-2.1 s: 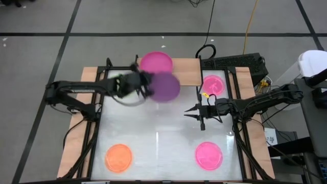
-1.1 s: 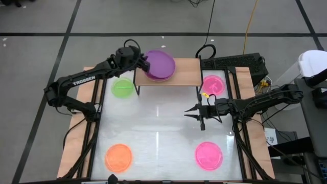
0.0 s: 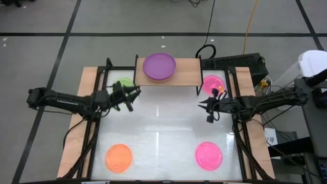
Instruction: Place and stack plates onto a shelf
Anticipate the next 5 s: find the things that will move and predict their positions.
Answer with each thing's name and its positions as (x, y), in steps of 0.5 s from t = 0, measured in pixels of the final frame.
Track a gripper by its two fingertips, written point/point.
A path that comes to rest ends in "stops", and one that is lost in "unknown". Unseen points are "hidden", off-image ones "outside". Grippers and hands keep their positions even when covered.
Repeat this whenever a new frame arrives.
translucent pink plate: (213, 85) (213, 85) (213, 85) (213, 85) (213, 85) (213, 85) (211, 87) (211, 86) (205, 81) (198, 76) (191, 70)
robot's right gripper: (198, 105)/(198, 103) (204, 98)/(205, 97) (207, 95)/(209, 92) (207, 94)/(210, 90) (207, 93)/(210, 90) (207, 94)/(208, 93) (204, 95)/(204, 95) (208, 88)/(208, 88) (205, 82)/(205, 82) (206, 70)/(206, 70) (187, 75)/(187, 75)

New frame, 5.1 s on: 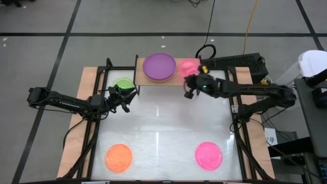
robot's left gripper: (135, 88)/(137, 92) (135, 88)/(137, 92) (135, 88)/(137, 92) (136, 89)/(138, 93) (136, 89)/(138, 93) (136, 93)/(139, 97) (123, 99)/(127, 102) (122, 98)/(125, 101) (122, 96)/(125, 100) (125, 98)/(125, 98) (128, 98)/(129, 98)
robot's right gripper: (184, 77)/(184, 77) (179, 80)/(179, 80) (178, 78)/(178, 78) (180, 78)/(181, 77) (178, 79)/(180, 74) (185, 91)/(187, 85) (190, 102)/(191, 97) stops

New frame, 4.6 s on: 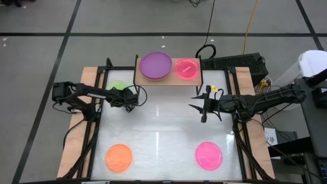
translucent green plate: (119, 89) (125, 88) (139, 81) (165, 70) (186, 68) (190, 68) (186, 68) stops
robot's left gripper: (124, 98)/(124, 98) (130, 98)/(130, 98) (143, 94)/(143, 94) (166, 80)/(166, 80) (180, 79)/(180, 79) (185, 78)/(185, 78) (183, 73)/(183, 76) (176, 75)/(177, 80) (158, 99)/(159, 104) (154, 107)/(155, 112) (155, 107)/(155, 112)
robot's right gripper: (189, 104)/(190, 98) (190, 105)/(190, 99) (198, 103)/(199, 97) (210, 101)/(210, 94) (211, 100)/(211, 94) (208, 102)/(209, 96) (208, 102)/(209, 96) (207, 105)/(207, 98) (201, 124)/(199, 118) (206, 145)/(204, 141) (203, 145)/(201, 141)

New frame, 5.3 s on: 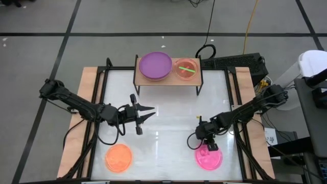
translucent pink plate: (208, 156) (202, 127) (195, 98) (188, 70) (187, 66) (186, 68) stops
translucent orange plate: (119, 158) (119, 158) (119, 158) (119, 158) (119, 158) (119, 158) (119, 158) (119, 158) (119, 158) (119, 158) (129, 150)
robot's left gripper: (155, 108)/(156, 112) (155, 108)/(156, 112) (155, 108)/(156, 112) (155, 108)/(156, 112) (155, 108)/(156, 112) (155, 108)/(156, 112) (155, 110)/(156, 114) (139, 123)/(140, 126) (124, 142)/(124, 145) (122, 143)/(122, 146) (124, 145)/(124, 145)
robot's right gripper: (202, 145)/(201, 141) (199, 139)/(199, 139) (189, 99)/(189, 99) (198, 61)/(198, 61) (195, 57)/(195, 57) (196, 56)/(197, 56) (197, 59)/(199, 55) (205, 83)/(205, 78) (201, 89)/(201, 84) stops

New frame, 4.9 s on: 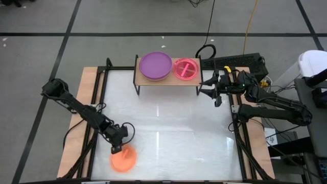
translucent orange plate: (123, 158) (150, 120) (173, 86) (187, 62) (187, 64) (185, 68) stops
robot's left gripper: (122, 145)/(122, 145) (147, 125)/(147, 125) (160, 70)/(160, 70) (177, 54)/(177, 54) (176, 53)/(176, 54) (173, 49)/(175, 52) (144, 46)/(146, 51) (115, 71)/(116, 76) (120, 84)/(121, 89) (116, 79)/(118, 83) (121, 86)/(123, 90)
robot's right gripper: (200, 89)/(200, 83) (203, 84)/(203, 78) (204, 84)/(203, 78) (207, 81)/(207, 75) (206, 82)/(206, 76) (206, 82)/(206, 75) (211, 78)/(212, 71) (222, 84)/(222, 78) (220, 92)/(220, 86) (214, 94)/(214, 89) (211, 87)/(212, 84)

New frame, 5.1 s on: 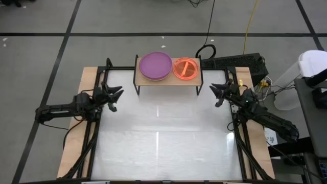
robot's left gripper: (122, 87)/(124, 90) (125, 93)/(125, 93) (128, 97)/(128, 97) stops
robot's right gripper: (211, 86)/(212, 84) (209, 89)/(209, 89) stops

